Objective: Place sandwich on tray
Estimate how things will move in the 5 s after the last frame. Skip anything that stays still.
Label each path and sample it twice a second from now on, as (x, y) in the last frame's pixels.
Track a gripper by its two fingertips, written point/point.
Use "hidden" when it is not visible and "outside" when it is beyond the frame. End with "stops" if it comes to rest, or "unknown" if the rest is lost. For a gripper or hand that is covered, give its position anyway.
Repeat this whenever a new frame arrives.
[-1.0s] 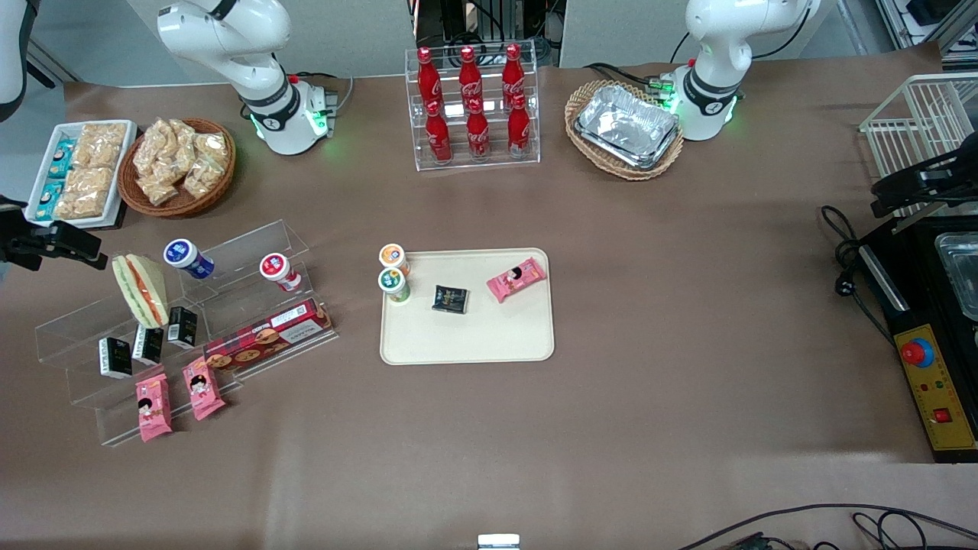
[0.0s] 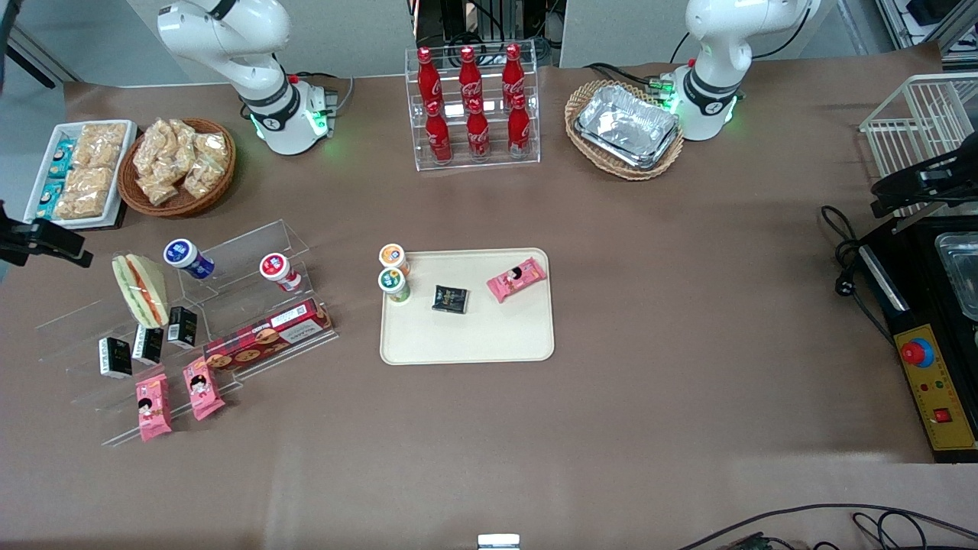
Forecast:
wrapped triangular sandwich: (141, 289) (141, 289) (141, 289) (141, 289) (141, 289) (141, 289) (141, 289) (141, 289) (68, 279) (71, 268) (150, 264)
left gripper: (90, 264)/(84, 243) (77, 252)/(68, 234) (80, 248)/(72, 230) (125, 256)/(119, 237) (140, 261)/(135, 242) (150, 266)/(146, 247) (150, 271)/(147, 253) (145, 276)/(142, 258) (74, 259)/(68, 242) (76, 248)/(70, 231) (153, 247)/(148, 232)

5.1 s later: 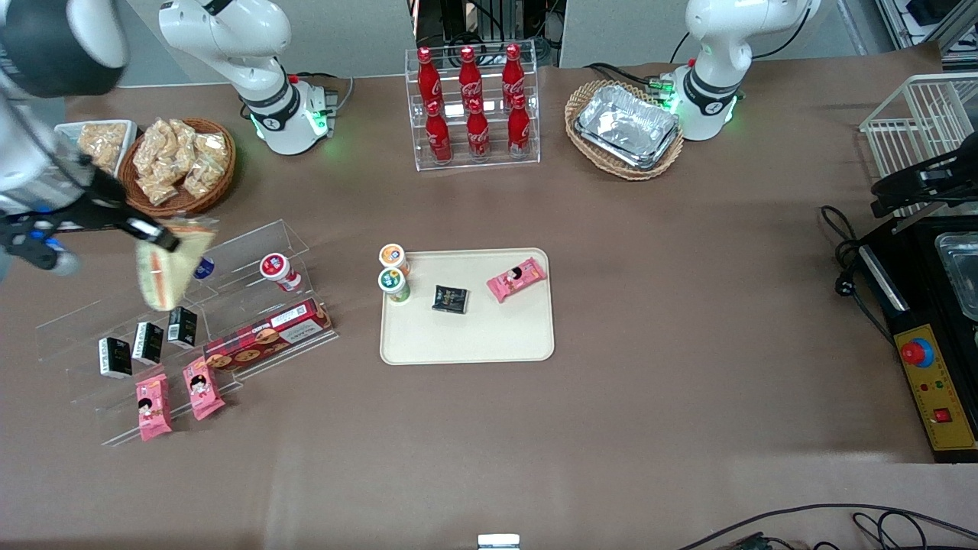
wrapped triangular sandwich: (171, 263) (274, 271) (359, 288) (427, 311) (452, 330) (460, 339) (446, 347) stops
left gripper: (173, 247)/(168, 232) (269, 266)/(275, 252) (355, 291)/(364, 277) (433, 322)/(438, 305) (450, 343)/(454, 325) (457, 352)/(461, 333) (443, 364)/(448, 341) (436, 364)/(443, 330) (334, 346)/(377, 316) (229, 328)/(308, 301) (147, 316)/(233, 286)

